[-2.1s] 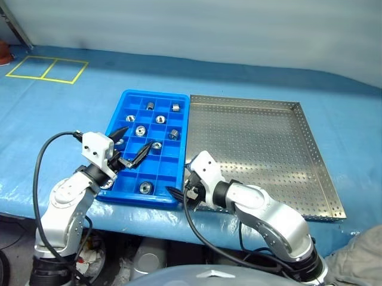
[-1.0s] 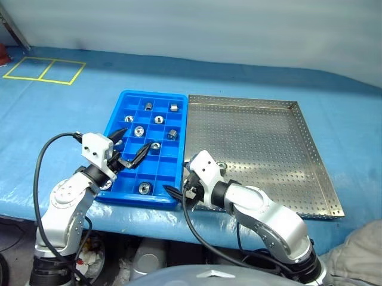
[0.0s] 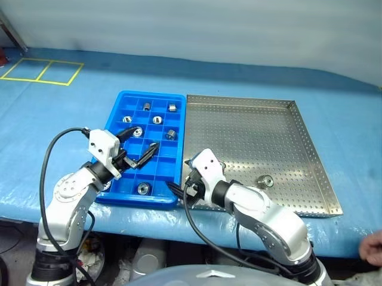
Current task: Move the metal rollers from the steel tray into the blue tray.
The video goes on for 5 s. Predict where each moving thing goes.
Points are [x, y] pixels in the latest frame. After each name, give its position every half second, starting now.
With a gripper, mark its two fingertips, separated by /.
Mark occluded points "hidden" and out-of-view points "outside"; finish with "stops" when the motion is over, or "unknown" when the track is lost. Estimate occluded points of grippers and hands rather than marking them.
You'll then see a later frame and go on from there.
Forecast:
metal roller: [220, 167] hidden [207, 165] [204, 164] [203, 159] [195, 139] [160, 131] [134, 148] hidden hidden hidden
metal roller: [265, 182] hidden hidden [249, 172] [249, 172] [249, 172] hidden [264, 179] [264, 179] [264, 179] hidden
left gripper: [138, 127]/[159, 143] [174, 128]/[190, 148] [206, 136]/[216, 158] [208, 152]/[210, 173] [206, 152]/[208, 167] [198, 132]/[204, 145] [162, 125]/[171, 135] [134, 142]/[146, 150] [136, 142]/[150, 152] [141, 139]/[159, 152] [171, 136]/[188, 154]
right gripper: [165, 182]/[184, 161] [190, 173]/[215, 160] [218, 171]/[246, 164] [231, 173]/[261, 169] [228, 170]/[258, 165] [217, 163]/[245, 154] [193, 162]/[216, 145] [175, 170]/[194, 147] [179, 169]/[199, 147] [186, 167]/[207, 147] [217, 162]/[243, 151]

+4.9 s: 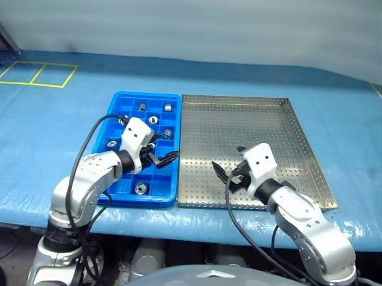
metal roller: hidden hidden [108, 175] [103, 178] [101, 179] [108, 175] [120, 168] hidden hidden hidden hidden
metal roller: hidden [253, 173] [243, 169] [240, 167] [238, 165] [218, 122] [164, 129] [152, 146] [159, 157] [161, 161] [160, 168]
left gripper: [162, 135]/[180, 153] [207, 139]/[220, 160] [233, 149]/[247, 172] [244, 159]/[251, 179] [240, 159]/[244, 171] [219, 114]/[229, 127] [164, 122]/[176, 133] [152, 139]/[163, 150] [159, 150]/[169, 163] [165, 152]/[174, 166] [159, 141]/[172, 160]
right gripper: [211, 161]/[236, 148] [241, 167]/[272, 163] [252, 179]/[283, 178] [245, 180]/[275, 178] [241, 175]/[271, 173] [217, 164]/[244, 153] [190, 164]/[212, 147] [181, 166]/[202, 147] [181, 168]/[202, 150] [183, 169]/[204, 151] [185, 168]/[207, 150]

